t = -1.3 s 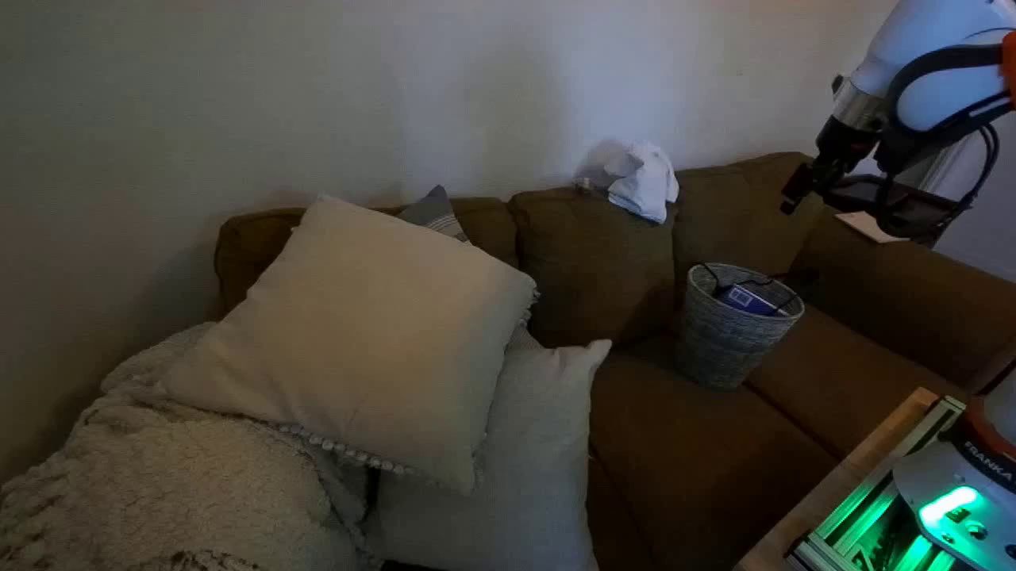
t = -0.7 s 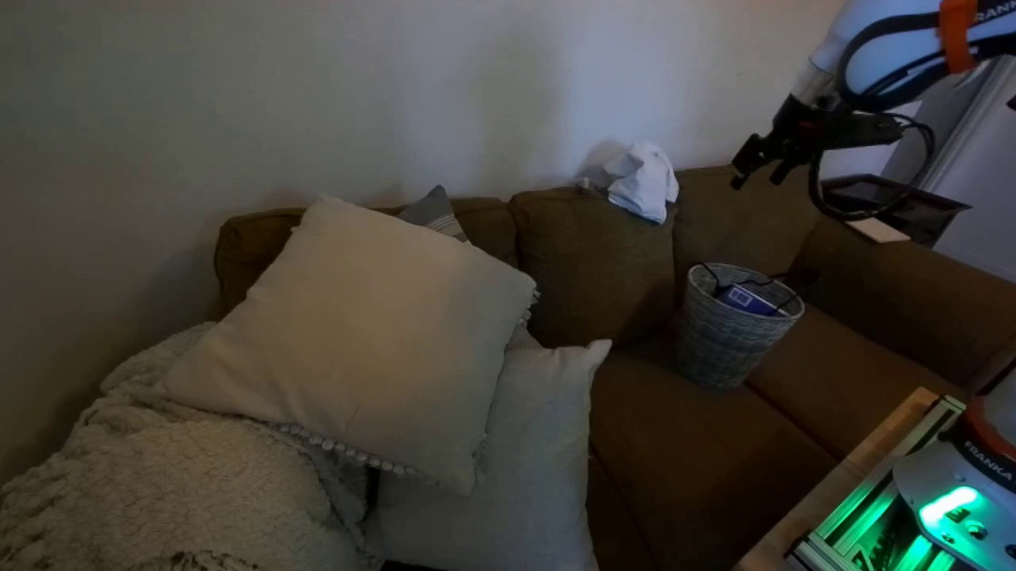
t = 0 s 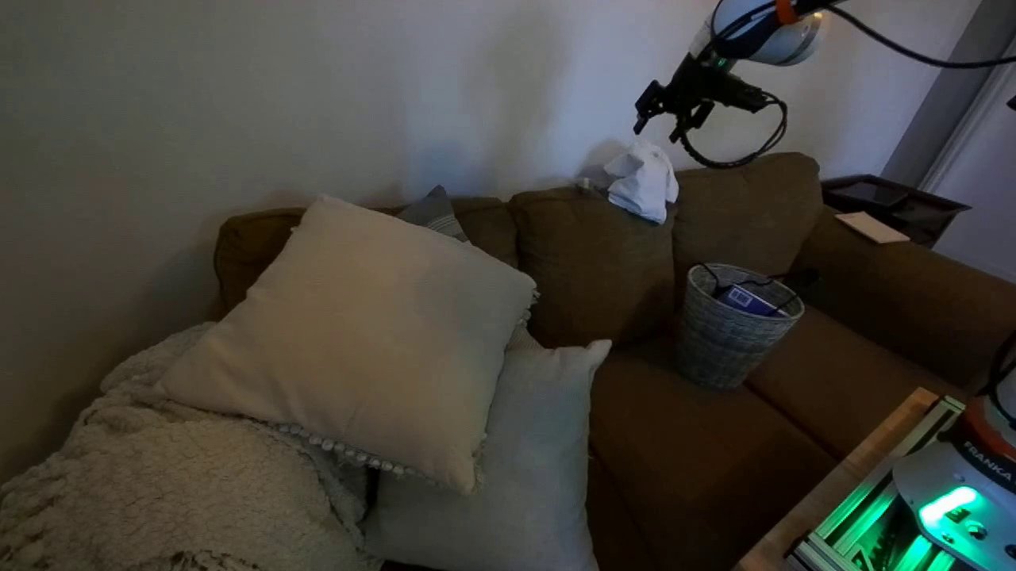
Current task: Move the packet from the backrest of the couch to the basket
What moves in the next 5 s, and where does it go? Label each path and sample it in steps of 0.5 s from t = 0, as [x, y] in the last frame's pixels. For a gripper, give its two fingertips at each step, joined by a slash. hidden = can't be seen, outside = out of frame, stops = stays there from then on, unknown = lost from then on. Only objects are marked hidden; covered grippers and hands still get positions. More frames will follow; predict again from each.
small clear packet: [587, 187] [587, 187] [587, 187] [587, 187] [587, 187] [587, 187] [587, 187] [587, 187] hidden [572, 161] [583, 94]
gripper: [671, 139]/[638, 133] [663, 136]/[630, 128] [662, 147]/[627, 141] [623, 183]/[590, 179] [616, 163]/[585, 163] [620, 166]/[591, 173] [606, 169]/[577, 173] [599, 182]/[572, 183] [585, 195]/[574, 195] [574, 168]/[572, 168] [580, 101]/[578, 101]

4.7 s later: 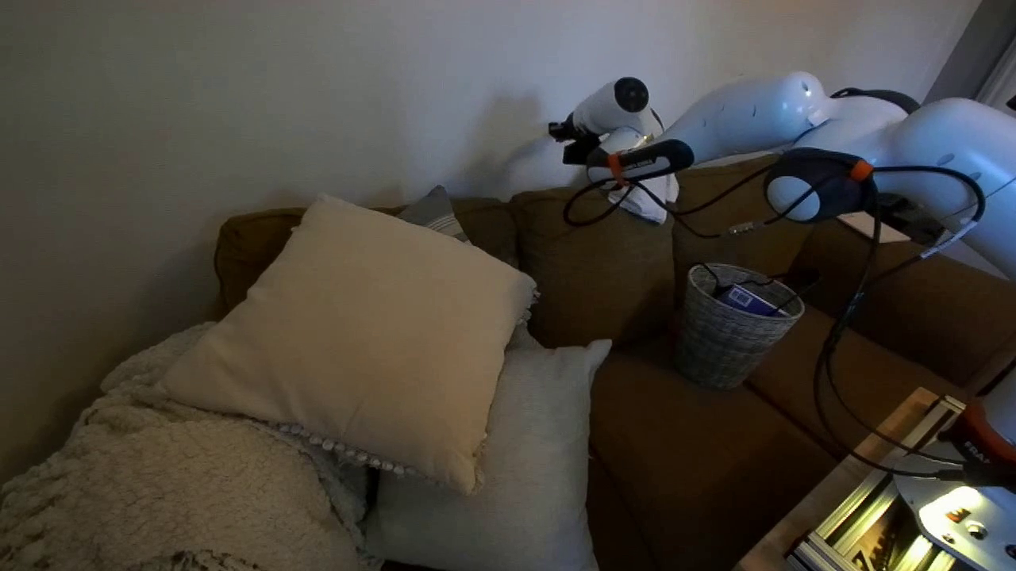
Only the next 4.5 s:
small clear packet: [557, 127] [605, 70] [652, 79] [657, 98] [675, 115] [713, 172] [713, 224] [723, 266] [735, 287] hidden
gripper: [560, 138]/[558, 138] [617, 79]/[615, 78] [666, 85]/[664, 85] [665, 99]/[662, 99] [690, 119]/[688, 120] [712, 186]/[710, 186] [712, 239]/[710, 239] [738, 273]/[736, 274] [761, 313]/[752, 317] [774, 282]/[745, 287]

